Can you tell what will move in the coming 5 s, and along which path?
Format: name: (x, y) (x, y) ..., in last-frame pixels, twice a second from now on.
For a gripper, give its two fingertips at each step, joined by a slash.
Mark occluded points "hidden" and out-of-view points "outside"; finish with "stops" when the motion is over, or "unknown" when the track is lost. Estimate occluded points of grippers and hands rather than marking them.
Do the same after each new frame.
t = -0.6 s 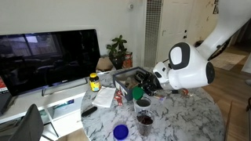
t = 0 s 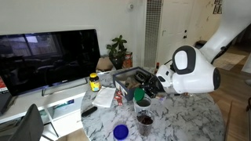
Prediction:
green plastic lid: (139, 94) (139, 95) (140, 94) (143, 90) (143, 90) (141, 90) (140, 89) (141, 90) (144, 93) (146, 94) (150, 89)
gripper: (140, 87)/(140, 88) (141, 86)/(141, 87) (141, 87)/(141, 88) (145, 81)/(145, 82) (146, 84)/(146, 85) (142, 83)/(142, 84) (142, 81)/(142, 82) (142, 80)/(142, 81) (145, 74)/(144, 75) (148, 87)/(148, 89) (152, 81)/(152, 82)

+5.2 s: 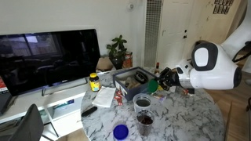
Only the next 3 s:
green plastic lid: (153, 86) (165, 94) (174, 110) (183, 125) stops
gripper: (155, 79)/(155, 80) (166, 87)/(166, 88) (175, 103)/(175, 104) (184, 120)/(184, 121) (176, 108)/(175, 115) (173, 96)/(170, 106) (170, 98)/(167, 108)

